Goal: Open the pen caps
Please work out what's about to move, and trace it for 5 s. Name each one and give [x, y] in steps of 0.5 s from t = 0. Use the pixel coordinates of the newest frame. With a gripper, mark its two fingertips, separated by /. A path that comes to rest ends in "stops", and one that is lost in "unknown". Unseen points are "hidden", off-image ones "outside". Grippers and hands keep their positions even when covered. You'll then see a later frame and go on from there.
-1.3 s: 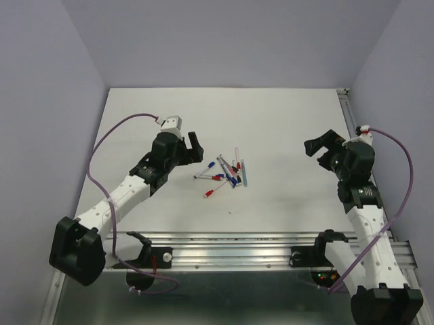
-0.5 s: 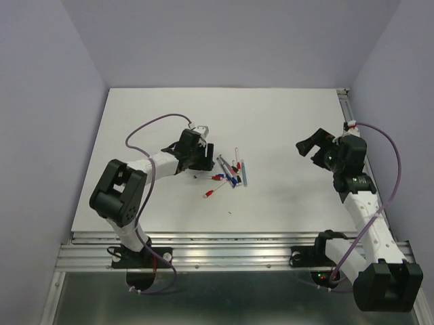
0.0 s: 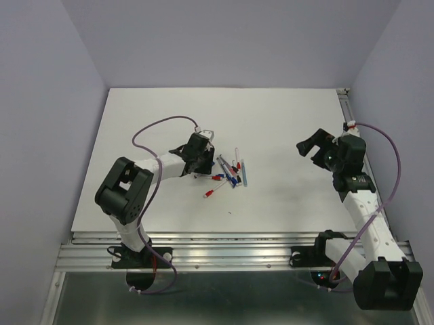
white marker with blue cap: [204, 170] [206, 164] [208, 159] [216, 167] [224, 178] [226, 178] [226, 200] [208, 181] [186, 148] stops
blue cap: [211, 165] [212, 157] [212, 150] [221, 158] [230, 170] [232, 170] hidden hidden [280, 161] hidden [283, 160]
robot's left gripper: [202, 168]/[211, 170] [205, 167]/[208, 168] [201, 163]/[203, 164] [219, 165]/[221, 165] [229, 171]/[231, 172] [230, 171]/[232, 171] [232, 208]/[234, 208] [209, 165]/[211, 164] [180, 139]/[182, 139] [181, 141]/[186, 141] [177, 142]/[196, 142]
robot's right gripper: [297, 144]/[314, 153] [295, 147]/[312, 157] [290, 147]/[306, 155] [255, 152]/[264, 153] [228, 160]/[239, 163] [229, 160]/[230, 160] [278, 87]/[279, 88] [276, 129]/[278, 130] [278, 155]/[280, 156] [281, 157]/[283, 158] [275, 149]/[291, 154]

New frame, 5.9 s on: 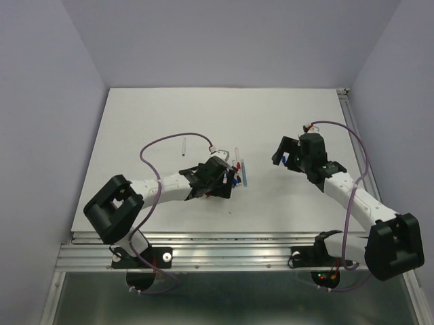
white marker with red cap: [215, 190] [218, 192] [224, 202] hidden [222, 162] hidden hidden hidden hidden hidden hidden
red cap: [208, 194] [211, 197] [219, 211] hidden [226, 174] [223, 187] [221, 200] [220, 209] hidden hidden hidden
robot's left gripper: [209, 186]/[229, 191] [218, 188]/[224, 190] [225, 200]/[225, 200] [227, 168]/[227, 168] [223, 161]/[223, 161] [224, 160]/[224, 160] [224, 153]/[224, 153] [168, 117]/[168, 117] [174, 144]/[174, 144] [177, 151]/[177, 151] [181, 151]/[181, 151]
robot's right gripper: [274, 157]/[293, 162] [275, 156]/[294, 161] [276, 157]/[296, 163] [259, 162]/[273, 165] [228, 182]/[236, 181] [219, 176]/[221, 176] [219, 172]/[220, 172] [215, 217]/[216, 217] [251, 172]/[253, 172] [269, 167]/[271, 167] [269, 168]/[278, 169]

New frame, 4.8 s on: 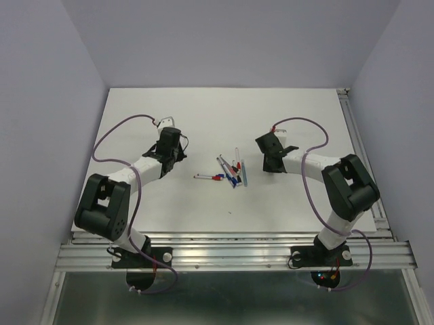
white marker with red cap: [208, 178] [208, 178] [208, 178] [208, 178] [208, 178] [208, 178] [208, 178] [208, 178] [208, 179] [211, 190] [220, 213]
red cap: [217, 178] [217, 178] [217, 178] [217, 178] [217, 178] [217, 178] [217, 178] [217, 178] [216, 178] [219, 192] [226, 219]
robot's left gripper: [179, 152]/[179, 152] [181, 150]/[181, 150] [177, 155]/[182, 154] [172, 154]/[191, 148] [202, 156]/[222, 151] [198, 178]/[219, 172] [190, 184]/[209, 174] [191, 185]/[209, 176] [192, 182]/[208, 174] [197, 182]/[206, 178] [204, 179]/[204, 179]
robot's right gripper: [270, 167]/[275, 168] [264, 156]/[286, 159] [266, 158]/[288, 162] [268, 159]/[291, 162] [270, 161]/[292, 165] stops

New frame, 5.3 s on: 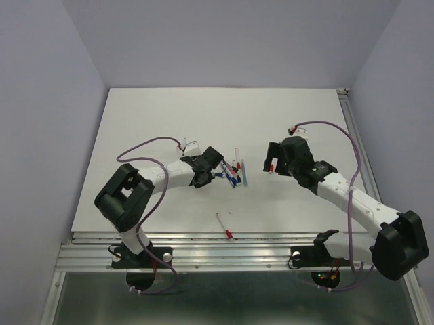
white marker with red cap: [225, 227] [236, 236] [239, 238] [239, 238] [239, 238] [239, 238] [239, 238] [239, 238] [232, 234] [232, 209] [217, 184]
red cap: [230, 236] [245, 238] [248, 238] [248, 238] [248, 238] hidden hidden hidden hidden hidden [225, 183]
robot's left gripper: [203, 180]/[203, 180] [197, 181]/[211, 175] [191, 181]/[211, 173] [188, 183]/[208, 176] [188, 181]/[209, 176] [186, 181]/[207, 175] [186, 181]/[206, 175] [185, 182]/[205, 176] [185, 182]/[206, 176] [192, 178]/[211, 173] [206, 179]/[222, 176]
robot's right gripper: [265, 163]/[287, 166] [249, 181]/[268, 178] [232, 225]/[248, 213] [237, 225]/[256, 217] [241, 238]/[260, 235] [241, 240]/[257, 238] [241, 239]/[253, 237] [241, 238]/[247, 237] [240, 235]/[246, 234] [239, 213]/[245, 213] [224, 185]/[229, 187]

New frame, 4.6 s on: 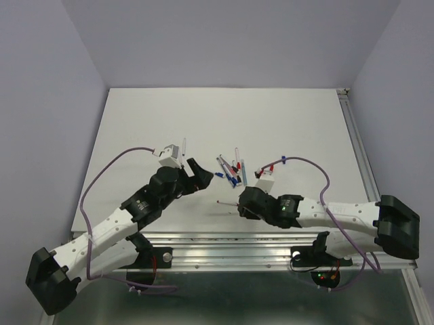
white marker with red cap: [232, 204] [215, 181] [211, 181] [205, 181] [212, 183] [211, 180] [209, 176] [206, 171] [202, 167] stops
red cap: hidden [225, 183] [220, 183] [214, 183] hidden hidden [220, 183] [216, 177] [212, 171] [213, 172] hidden
robot's left gripper: [194, 178]/[212, 174] [207, 179]/[223, 175] [213, 175]/[215, 174] [212, 176]/[214, 175] [226, 181]/[228, 180] [227, 183]/[228, 183] [216, 167]/[218, 167] [188, 133]/[189, 132] [209, 161]/[210, 160] stops
robot's right gripper: [239, 208]/[244, 209] [223, 185]/[229, 187] [215, 184]/[220, 186] [211, 188]/[231, 186] [216, 196]/[228, 185] [222, 195]/[224, 193] [221, 194]/[223, 193] [234, 223]/[238, 220] [204, 188]/[221, 175] [201, 182]/[212, 172] [202, 183]/[209, 175]

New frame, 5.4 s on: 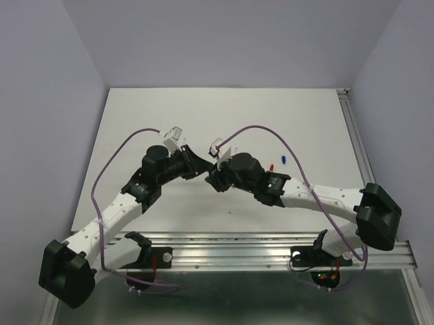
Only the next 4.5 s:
white marker with red cap: [204, 167] [189, 141] [176, 132] [175, 144] [177, 153] [177, 161] [175, 165] [172, 169] hidden hidden
red cap: hidden [226, 203] hidden hidden hidden hidden hidden [269, 179] stops
robot's left gripper: [211, 164]/[212, 164] [211, 157]/[213, 157] [175, 112]/[177, 111] [176, 160]/[178, 159] [177, 161]/[179, 161] [180, 161]/[182, 160] [176, 162]/[185, 159] [173, 154]/[194, 146] [167, 173]/[186, 163] [167, 172]/[186, 162]
robot's right gripper: [203, 180]/[207, 175] [206, 178]/[208, 176] [234, 214]/[236, 213] [262, 188]/[264, 189] [269, 181]/[271, 181] [266, 179]/[276, 181] [260, 168]/[277, 170] [249, 168]/[269, 169] [243, 166]/[259, 165] [243, 165]/[254, 164]

